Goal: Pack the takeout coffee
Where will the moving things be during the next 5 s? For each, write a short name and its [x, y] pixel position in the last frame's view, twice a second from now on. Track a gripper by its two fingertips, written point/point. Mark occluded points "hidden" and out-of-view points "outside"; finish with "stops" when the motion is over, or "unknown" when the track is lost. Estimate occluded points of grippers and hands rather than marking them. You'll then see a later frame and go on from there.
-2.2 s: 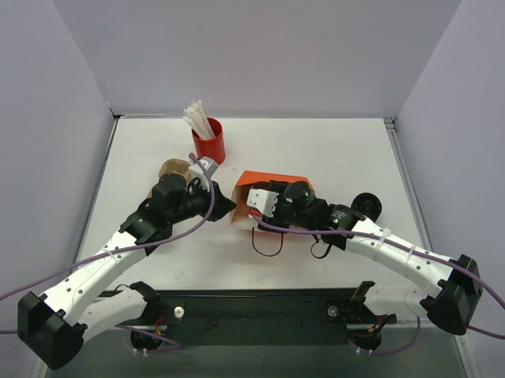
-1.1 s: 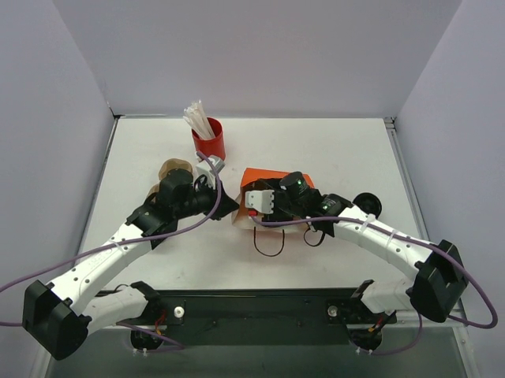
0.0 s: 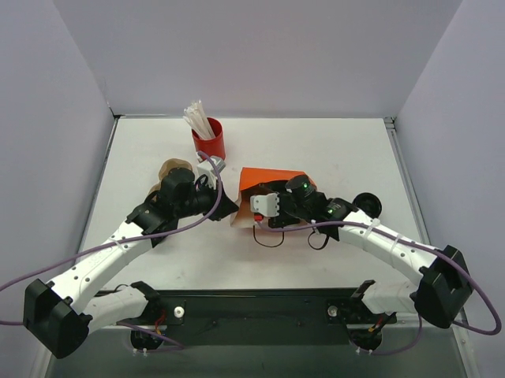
orange paper bag: [274, 197] [274, 197] [274, 196] [273, 194] [273, 193] [273, 193] [271, 191] [271, 189] [271, 188] [279, 188] [280, 189]
robot's left gripper: [238, 207]/[238, 207] [239, 207]/[239, 207] [241, 205]/[241, 205] [241, 205]/[241, 205] [241, 206]/[241, 206] [241, 205]/[241, 205] [241, 205]/[241, 205] [241, 203]/[241, 203] [241, 199]/[241, 199] stops
robot's right gripper: [282, 206]/[282, 186] [287, 200]/[288, 180] [283, 201]/[285, 181] [280, 195]/[284, 176] [281, 193]/[285, 175] [281, 193]/[286, 174] [280, 190]/[285, 172] [275, 186]/[282, 168] [274, 188]/[283, 167] [286, 197]/[296, 175] [286, 200]/[298, 175]

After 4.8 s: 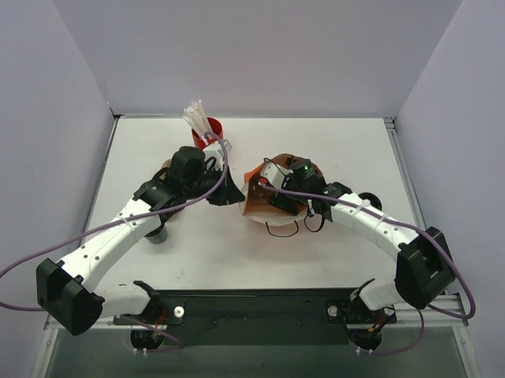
orange paper bag: [280, 189] [280, 187] [279, 187] [279, 186] [278, 184] [278, 180] stops
robot's left gripper: [244, 198]/[244, 198] [244, 197]/[244, 197] [244, 194]/[244, 194] [244, 191]/[245, 191] [241, 171]/[248, 170] [225, 146]/[234, 143] [201, 138]/[211, 136] [189, 138]/[198, 135] [179, 131]/[188, 127] [184, 126]/[192, 123] [185, 124]/[192, 122]
robot's right gripper: [287, 200]/[298, 176] [285, 198]/[296, 174] [286, 199]/[296, 177] [284, 196]/[294, 175] [281, 176]/[293, 157] [279, 155]/[294, 138] [284, 134]/[304, 120] [289, 119]/[315, 109] [310, 129]/[346, 123] [313, 147]/[348, 141] [308, 149]/[343, 140]

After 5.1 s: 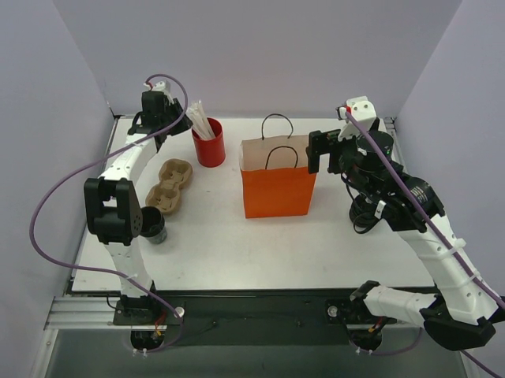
white wrapped straw: [202, 132] [202, 132] [201, 132] [204, 128] [205, 124] [210, 125] [232, 134] [255, 155] [278, 175] [283, 180] [283, 180]
robot's left gripper: [186, 123]/[192, 121] [189, 121]/[191, 120] [190, 121]/[190, 121] [180, 109]/[180, 109] [196, 115]/[196, 115] [183, 102]/[183, 102] [213, 115]/[213, 115] [219, 132]/[236, 130] [209, 153]/[227, 155] [210, 159]/[227, 163] unknown
robot's right gripper: [308, 149]/[343, 140] [307, 150]/[342, 141] [308, 153]/[343, 143] [312, 156]/[347, 145] [315, 156]/[350, 144] [318, 156]/[353, 143] [323, 159]/[359, 147] [325, 166]/[361, 160] [321, 166]/[354, 174] [321, 170]/[352, 181] unknown

